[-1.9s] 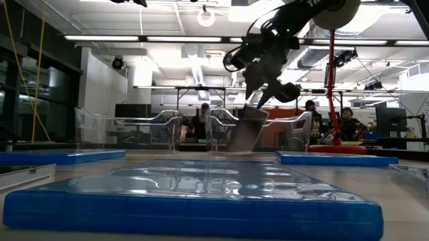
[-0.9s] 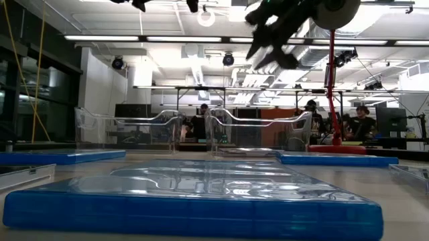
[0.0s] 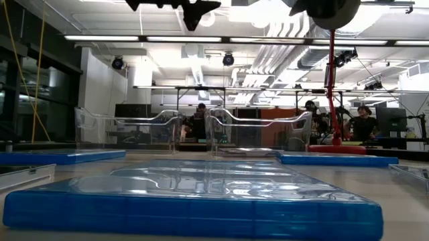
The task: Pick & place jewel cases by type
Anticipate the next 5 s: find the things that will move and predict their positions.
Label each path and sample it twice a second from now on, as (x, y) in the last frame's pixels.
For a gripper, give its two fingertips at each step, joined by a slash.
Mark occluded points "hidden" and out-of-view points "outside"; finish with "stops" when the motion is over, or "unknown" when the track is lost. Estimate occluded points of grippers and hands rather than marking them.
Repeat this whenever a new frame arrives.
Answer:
robot's left gripper: outside (218, 4)/outside (240, 27)/outside (252, 42)/(241, 2) (261, 8)/outside (287, 18)/outside outside outside outside (325, 57)/outside (305, 56)/(310, 12)
robot's right gripper: (283, 1)/(288, 15) outside/(324, 6) (390, 13)/(408, 18) outside outside outside outside outside outside outside outside

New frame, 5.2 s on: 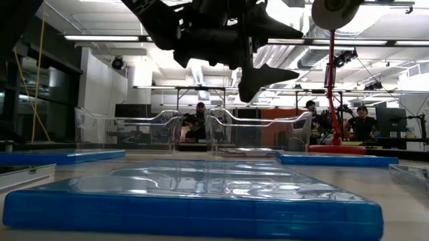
blue Blu-ray case: (334, 159) (334, 159) (334, 159) (334, 159) (334, 159) (334, 159) (334, 159) (334, 159) (336, 159) (340, 159) (325, 158)
robot's left gripper: (300, 58)/(303, 18) (287, 76)/(291, 42) (258, 117)/(271, 95) (256, 118)/(273, 100) (249, 124)/(272, 108) (266, 149)/(289, 125) (265, 150)/(288, 125) (269, 147)/(291, 123) (269, 146)/(291, 122) (281, 151)/(301, 125) (277, 156)/(298, 130)
robot's right gripper: (332, 9)/(340, 15) (346, 94)/(356, 101) (370, 119)/(382, 126) (385, 126)/(396, 131) (387, 127)/(397, 132) (385, 127)/(396, 132) (379, 126)/(391, 132) (385, 140)/(399, 145) (386, 160)/(410, 170) (374, 157)/(397, 168) (350, 145)/(368, 157)

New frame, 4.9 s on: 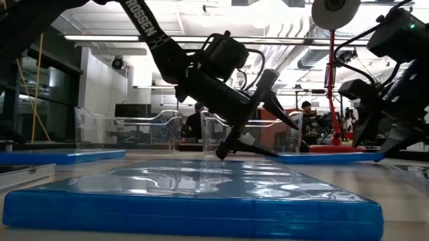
blue Blu-ray case: (324, 158) (329, 156) (328, 139) (329, 132) (328, 133) (326, 132) (325, 126) (321, 103) (312, 64) (306, 28) hidden
robot's left gripper: (278, 155)/(299, 129) (275, 158)/(297, 132) (280, 154)/(301, 127) (280, 154)/(301, 127) (280, 154)/(301, 128) (288, 145)/(306, 116) (292, 122)/(308, 93) (289, 72)/(299, 45) (262, 13)/outside outside outside
robot's right gripper: (353, 147)/(372, 159) (355, 143)/(373, 157) (327, 107)/(340, 125) (333, 116)/(347, 132) (337, 124)/(345, 132) (338, 125)/(342, 128) (346, 123)/(348, 126) (341, 92)/(342, 96) (338, 58)/(338, 63) (321, 14)/(321, 19) outside

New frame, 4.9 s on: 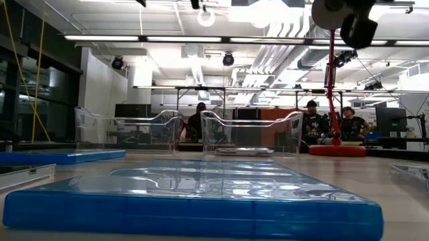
blue Blu-ray case: hidden hidden hidden hidden (174, 16) (163, 44) (149, 54) hidden hidden (167, 0) (171, 0)
robot's right gripper: outside outside outside outside (188, 14)/(189, 16) (168, 44)/(169, 46) (153, 46)/(154, 48) outside outside outside outside

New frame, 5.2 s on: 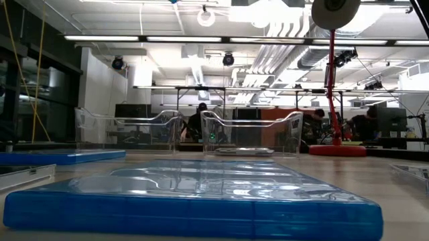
blue Blu-ray case: (174, 1) (160, 40) (139, 78) (141, 94) (147, 105) (146, 106) (147, 113) (147, 119) (146, 123) stops
robot's right gripper: outside (170, 33)/(171, 34) (146, 70)/(147, 72) (146, 86)/(147, 88) (153, 97)/(154, 99) (152, 98)/(154, 100) (146, 89)/(152, 98) (140, 76)/(146, 88) (146, 89)/(154, 100) (145, 87)/(154, 100) (150, 82)/(159, 95)

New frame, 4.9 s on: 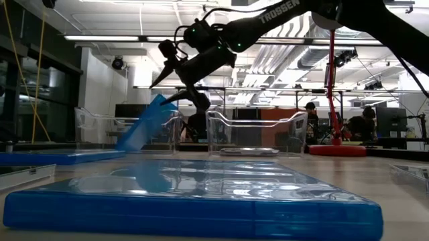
blue Blu-ray case: (146, 125) (143, 125) (139, 125) (132, 140) (127, 149) stops
robot's right gripper: (151, 87)/(160, 101) (154, 86)/(164, 99) (152, 85)/(161, 97) (157, 92)/(167, 104) (143, 42)/(149, 57) outside/(185, 2) outside outside outside outside outside

